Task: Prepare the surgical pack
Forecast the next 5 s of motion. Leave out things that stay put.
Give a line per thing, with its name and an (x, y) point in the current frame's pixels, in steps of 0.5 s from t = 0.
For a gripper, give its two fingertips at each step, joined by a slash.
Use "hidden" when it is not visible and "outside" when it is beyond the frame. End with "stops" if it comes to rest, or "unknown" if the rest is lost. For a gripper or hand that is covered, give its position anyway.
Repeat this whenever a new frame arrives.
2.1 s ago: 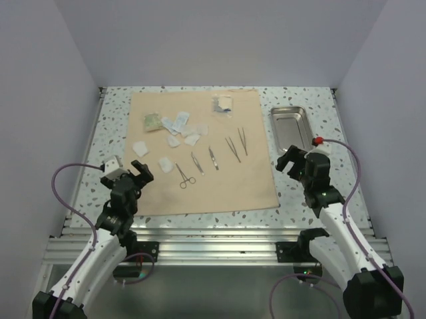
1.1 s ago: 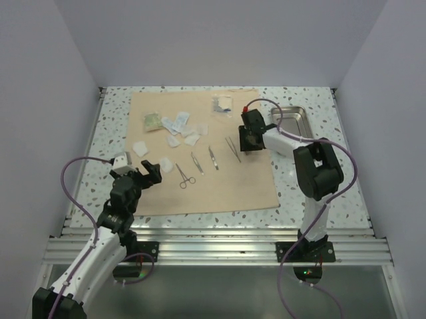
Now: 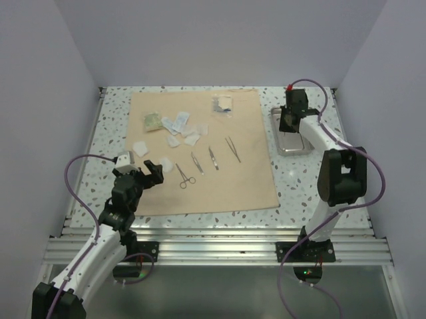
steel tweezers B: (233, 149) (233, 149) (233, 149) (233, 149) (236, 148) (264, 140) (293, 133) (291, 137) stops
robot's left gripper: (140, 170)/(160, 165) (141, 169)/(161, 165) (141, 169)/(161, 165) (141, 170)/(162, 166) (142, 170)/(162, 166) (153, 171)/(174, 166) (161, 170)/(182, 163) (155, 166)/(175, 158) (148, 160)/(170, 154) (151, 166)/(172, 162) (152, 164)/(173, 161)
robot's right gripper: (284, 129)/(284, 129) (285, 141)/(285, 141) (281, 136)/(289, 136) (235, 147)/(245, 145) (237, 157)/(238, 157) (273, 137)/(273, 137) (295, 137)/(295, 137) (289, 140)/(291, 140) (270, 130)/(279, 130) (225, 151)/(234, 148) (209, 157)/(217, 154)

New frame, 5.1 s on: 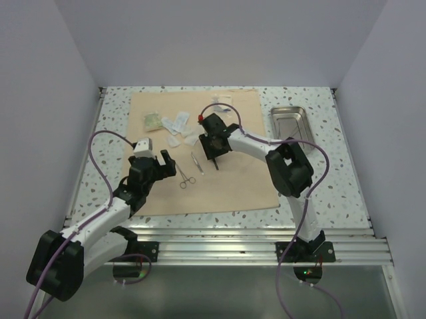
flat steel scalpel handle A: (214, 158) (214, 158) (282, 123) (287, 127) (282, 136) stops
flat steel scalpel handle B: (197, 163) (197, 163) (197, 163) (197, 163) (197, 163) (197, 163) (197, 163) (198, 164) (216, 147) (250, 131) (285, 132)
robot's right gripper: (209, 157)/(216, 154) (213, 155)/(214, 154) (282, 116)/(283, 116) (285, 126)/(287, 127) (281, 129)/(289, 131) (209, 144)/(217, 141) (198, 165)/(206, 162) (194, 163)/(199, 160) (197, 161)/(198, 160) (272, 111)/(273, 111) (283, 129)/(285, 130)

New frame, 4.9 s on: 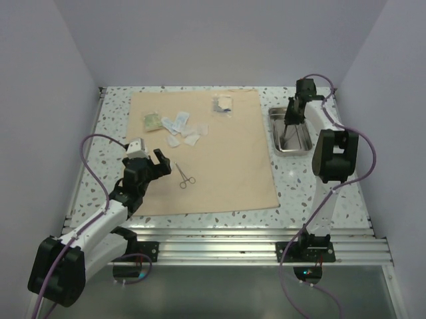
ring-handled steel forceps: (184, 177) (184, 177) (184, 177) (184, 177) (184, 177) (184, 177) (184, 177) (195, 169) (223, 149) (254, 129) (266, 132)
robot's left gripper: (147, 164)/(168, 159) (147, 165)/(168, 160) (147, 165)/(168, 160) (132, 171)/(150, 160) (137, 171)/(154, 161) (138, 170)/(155, 161) stops
robot's right gripper: (286, 123)/(288, 123) (282, 130)/(288, 132) (239, 118)/(248, 117) (188, 168)/(196, 163) (177, 169)/(184, 165) (173, 162)/(179, 159) (175, 161)/(179, 158) (176, 160)/(176, 160) (195, 148)/(195, 148) (256, 113)/(256, 113) (296, 108)/(296, 108)

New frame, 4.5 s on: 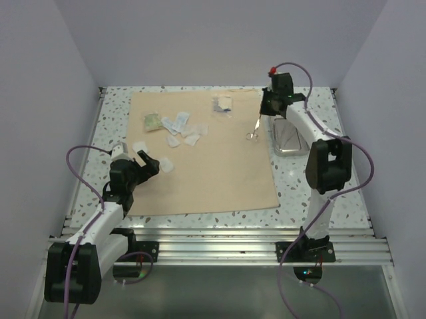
ring-handled steel forceps: (256, 129) (267, 132) (278, 134) (287, 137) (286, 139) (286, 140) hidden hidden (286, 140) stops
long translucent gauze: (195, 130) (195, 130) (195, 130) (195, 130) (195, 130) (195, 130) (195, 130) (195, 130) (195, 130) (208, 128) (238, 126)
white gauze square A: (166, 164) (166, 164) (166, 164) (166, 164) (166, 164) hidden (166, 161) (161, 153) (160, 152) (166, 151) (187, 146)
robot's left gripper: (140, 170)/(157, 161) (141, 170)/(158, 162) (142, 171)/(159, 163) (142, 170)/(159, 162) (148, 167)/(166, 161) (158, 167)/(170, 162) (163, 158)/(163, 158) (159, 149)/(159, 149) (157, 149)/(157, 149) (159, 148)/(159, 148) (184, 144)/(184, 144)
robot's right gripper: (262, 112)/(262, 112) (295, 109)/(295, 109) (291, 119)/(293, 119) (288, 118)/(294, 120) (242, 128)/(250, 127) (230, 127)/(242, 127) (208, 129)/(219, 129) (198, 131)/(210, 131) (193, 132)/(203, 131) (206, 132)/(206, 132) (266, 112)/(266, 112)

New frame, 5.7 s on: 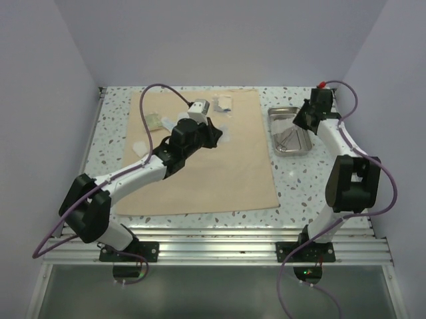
white gauze square A: (224, 135) (228, 133) (228, 133) (255, 136) (283, 135) (287, 136) (288, 138) (288, 138) hidden hidden hidden
robot's left gripper: (221, 131)/(221, 131) (226, 130)/(226, 130) (227, 131)/(227, 131) (257, 129)/(257, 129) (286, 134)/(287, 134) (267, 128)/(284, 134) (198, 110)/(218, 109) (183, 164)/(202, 161) (180, 179)/(198, 175) (178, 181)/(197, 177) (176, 183)/(195, 179)
robot's right gripper: (295, 122)/(295, 122) (289, 118)/(289, 118) (286, 125)/(287, 125) (295, 128)/(303, 133) (307, 127)/(313, 131) (299, 125)/(306, 129) (246, 116)/(254, 120) (228, 116)/(234, 122) (229, 113)/(234, 119) (229, 113)/(234, 118) (230, 114)/(230, 114)

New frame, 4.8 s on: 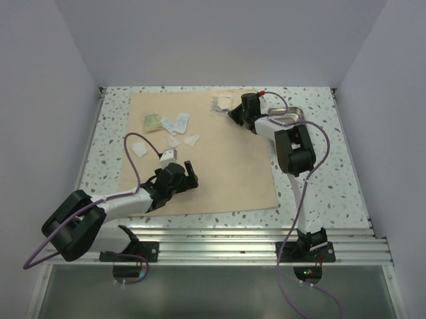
white gauze square B: (140, 148) (140, 148) hidden hidden (140, 148) (158, 146) (221, 140) (281, 134) (286, 134) hidden (286, 133)
clear suture packet with blue print: (222, 104) (235, 114) (281, 124) (287, 130) (289, 132) (289, 132) (289, 132) (289, 132) (289, 132) hidden (289, 132)
robot's left gripper: (176, 183)/(196, 178) (170, 171)/(191, 167) (132, 161)/(151, 149) (127, 160)/(143, 148) (133, 148)/(142, 141) (139, 144)/(139, 144) (218, 124)/(218, 124) (280, 127)/(280, 127) (279, 129)/(290, 132) (186, 93)/(204, 89) (142, 121)/(158, 111)
robot's right gripper: (229, 114)/(230, 114) (242, 116)/(242, 116) (291, 113)/(291, 113) (294, 116)/(295, 118) (293, 112)/(297, 120) (293, 110)/(298, 118) (298, 127)/(303, 133) (307, 121)/(312, 127) (306, 121)/(312, 127) (252, 125)/(260, 130) (197, 129)/(209, 133)

